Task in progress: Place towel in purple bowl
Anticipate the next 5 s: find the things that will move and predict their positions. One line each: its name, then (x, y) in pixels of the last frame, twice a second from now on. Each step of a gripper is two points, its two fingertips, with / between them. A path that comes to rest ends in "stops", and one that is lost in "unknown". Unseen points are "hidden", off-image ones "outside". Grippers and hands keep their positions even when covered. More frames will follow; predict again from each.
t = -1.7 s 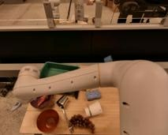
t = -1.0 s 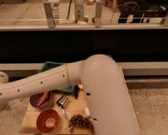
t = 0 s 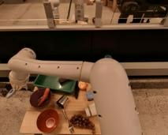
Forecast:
light blue towel: (11, 93) (13, 93) (16, 93) (19, 94) (21, 94) (24, 94) (27, 94) (28, 95) (27, 96) (27, 97) (26, 98)
robot's right gripper: (16, 88)/(15, 87) (23, 87)/(22, 87) (26, 86)/(25, 85) (29, 85)/(28, 84) (35, 86)/(25, 82) (32, 87)/(29, 86) (32, 88)/(31, 87) (32, 90)/(31, 89) (33, 91)/(32, 91) (33, 93)/(31, 92) (32, 94)/(31, 93)

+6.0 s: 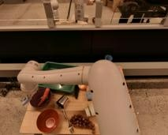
light blue towel: (25, 101) (28, 100) (35, 100) (38, 101) (40, 103) stops
robot's right gripper: (29, 95)/(28, 95) (30, 95)/(29, 94) (41, 95)/(36, 94) (50, 100)/(32, 100) (52, 97)/(31, 95) (51, 95)/(31, 91) stops

